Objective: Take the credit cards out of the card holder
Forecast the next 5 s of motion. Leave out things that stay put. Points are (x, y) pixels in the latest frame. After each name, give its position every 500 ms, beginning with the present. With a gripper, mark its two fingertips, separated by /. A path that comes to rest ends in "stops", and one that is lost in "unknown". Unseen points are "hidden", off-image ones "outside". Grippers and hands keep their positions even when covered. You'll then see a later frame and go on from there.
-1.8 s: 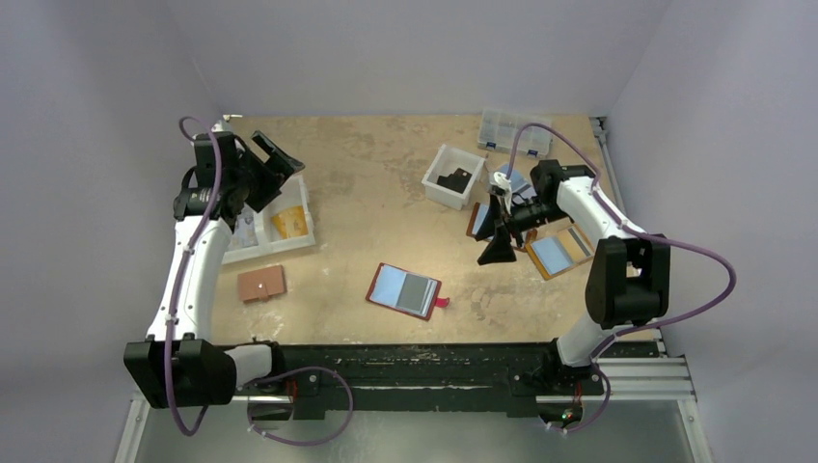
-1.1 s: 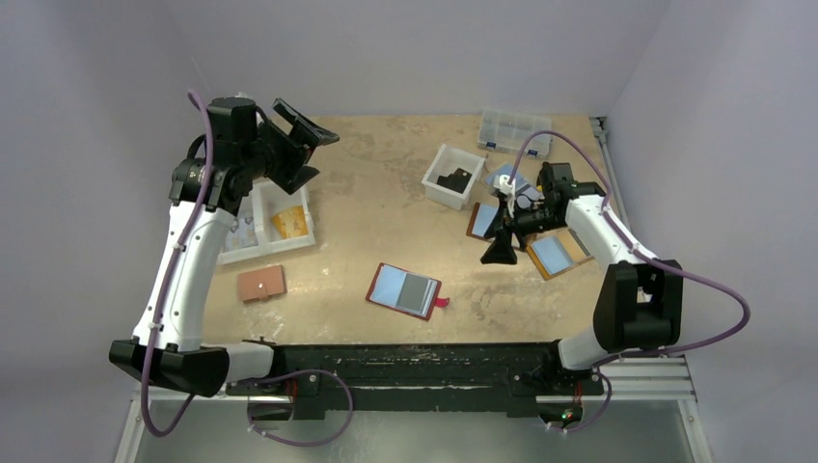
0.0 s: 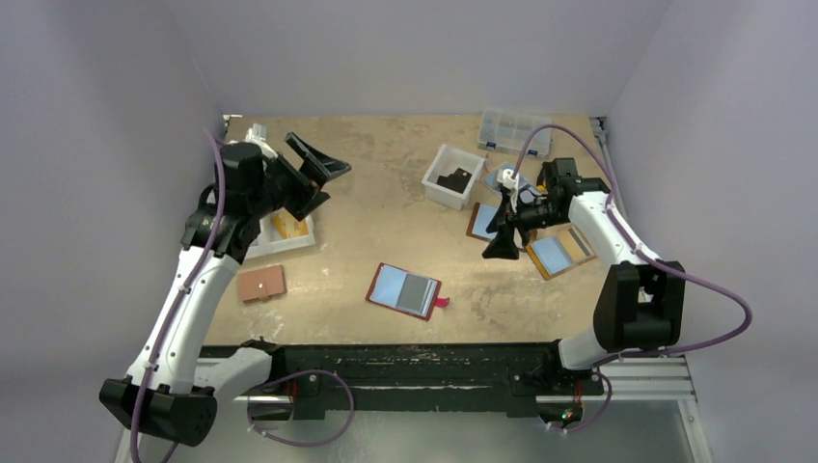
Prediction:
red card holder: (404, 292) (404, 292) (404, 292) (404, 292) (404, 291) (403, 291) (405, 290) (418, 290) (426, 291) stops
black credit card: (414, 294) (414, 294) (414, 294) (414, 294) (413, 294) (412, 292) (414, 291) (424, 286) (431, 285) (431, 284) (426, 288)
left gripper: (351, 168)/(329, 196) (395, 231)/(374, 246) (425, 278)/(408, 285) (432, 294)/(419, 299) (429, 295)/(417, 300) (423, 295)/(412, 300) (422, 294)/(411, 299) (433, 291)/(418, 298) stops
right gripper: (483, 256)/(487, 230) (476, 274)/(476, 248) (471, 285)/(470, 258) (472, 285)/(472, 256) (473, 285)/(473, 256) (473, 286)/(474, 258) (470, 284)/(471, 259) (457, 273)/(459, 259) (446, 272)/(449, 265) (440, 283)/(442, 276) (434, 283)/(431, 276)

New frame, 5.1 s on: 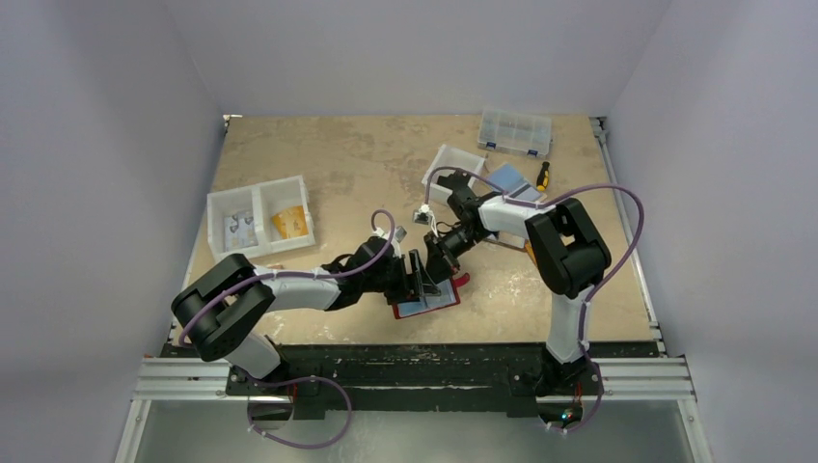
red card holder: (426, 295) (424, 294) (424, 293) (424, 281) (425, 263) (428, 263) (431, 261) (435, 258) (437, 256) stops
black credit card: (424, 289) (417, 294) (414, 293) (419, 281) (424, 263) (428, 263) (431, 261) (436, 258) (438, 256) stops
left gripper: (435, 290)/(417, 299) (426, 287)/(410, 295) (411, 285)/(405, 290) (415, 275)/(409, 281) (419, 262)/(412, 270) (423, 260)/(416, 268) (426, 259)/(420, 266) (431, 257)/(423, 264) (432, 255)/(424, 262) stops
right gripper: (433, 283)/(428, 276) (426, 280)/(427, 274) (442, 266)/(443, 231) (450, 300)/(445, 271) (451, 287)/(451, 255) (451, 289)/(448, 260) (455, 285)/(451, 259) (453, 275)/(449, 255) (453, 265)/(453, 252) (452, 260)/(454, 251) (451, 258)/(453, 252)

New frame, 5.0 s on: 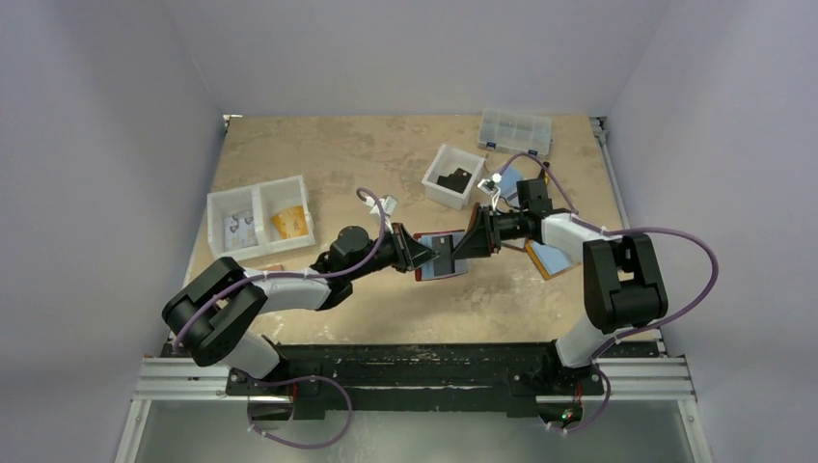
red card holder: (441, 255) (445, 255) (446, 255) (446, 255) (445, 255) (445, 256) (438, 261) (418, 277) (400, 293) stops
black credit card: (442, 255) (444, 255) (444, 255) (443, 255) (442, 255) (443, 256) (445, 260) (447, 263) (449, 264) stops
left gripper: (436, 253)/(428, 260) (438, 253)/(429, 260) (439, 253)/(429, 260) (439, 253)/(429, 261) (437, 255)/(427, 263) (433, 256)/(424, 263) (429, 261)/(422, 266) (415, 271)/(407, 277) (395, 268)/(385, 278) (392, 244)/(380, 262) (418, 245)/(396, 261)

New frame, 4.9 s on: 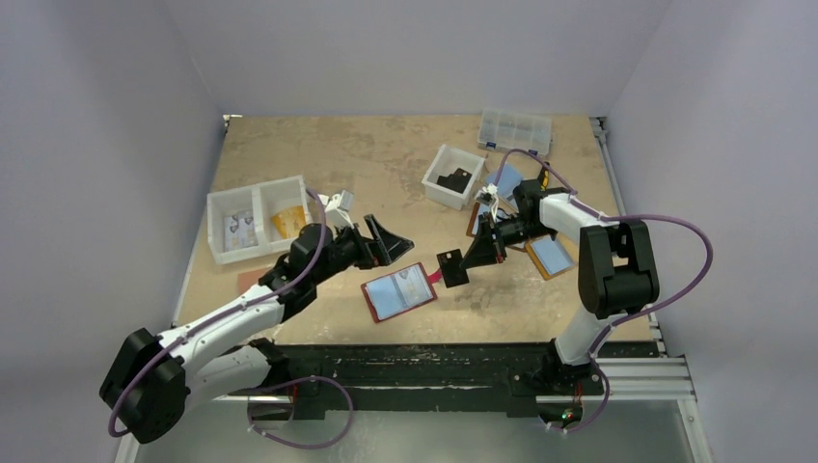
black credit card: (452, 269) (452, 269) (452, 266) (456, 241) (466, 177) (464, 150) (455, 167) (452, 174) stops
left gripper: (414, 244)/(392, 261) (432, 252)/(411, 268) (444, 264)/(426, 279) (438, 260)/(421, 276) (404, 248)/(389, 269) (384, 248)/(372, 270) (383, 247)/(372, 269) (384, 249)/(373, 270) (386, 252)/(374, 272) stops
right gripper: (461, 266)/(461, 262) (461, 266)/(461, 262) (461, 264)/(461, 260) (465, 240)/(465, 236) (475, 177)/(475, 173) (471, 151)/(471, 147) (468, 154)/(472, 146) (466, 162)/(470, 152) (462, 171)/(466, 161) (459, 179)/(463, 170) (456, 188)/(459, 179)

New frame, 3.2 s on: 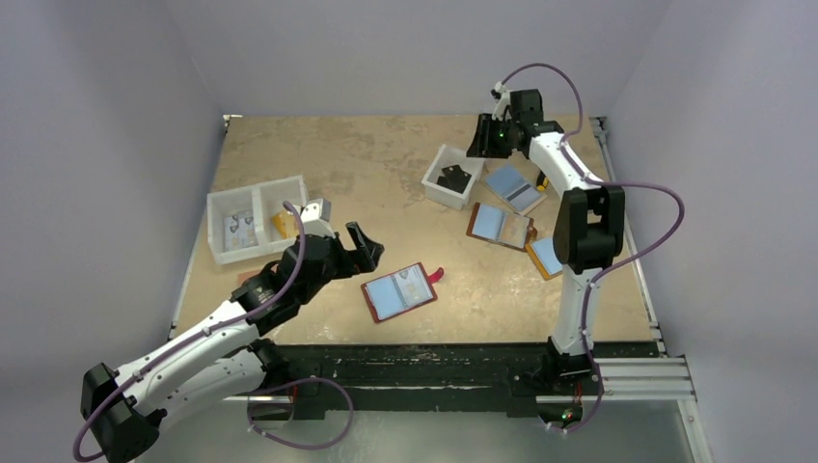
left gripper: (383, 247)/(372, 269) (385, 250)/(373, 271) (386, 253)/(374, 273) (387, 255)/(375, 275) (389, 258)/(376, 277) (390, 261)/(377, 279) (391, 264)/(378, 281) (392, 267)/(379, 283) (394, 270)/(380, 285) stops
right gripper: (468, 156)/(473, 146) (465, 165)/(469, 155) (461, 174)/(465, 164) (458, 182)/(461, 173) (455, 191)/(457, 182) (452, 200)/(454, 191) (449, 209)/(450, 200) (445, 217)/(446, 209) (442, 226)/(442, 219) (439, 235)/(438, 228) (436, 244)/(434, 237)

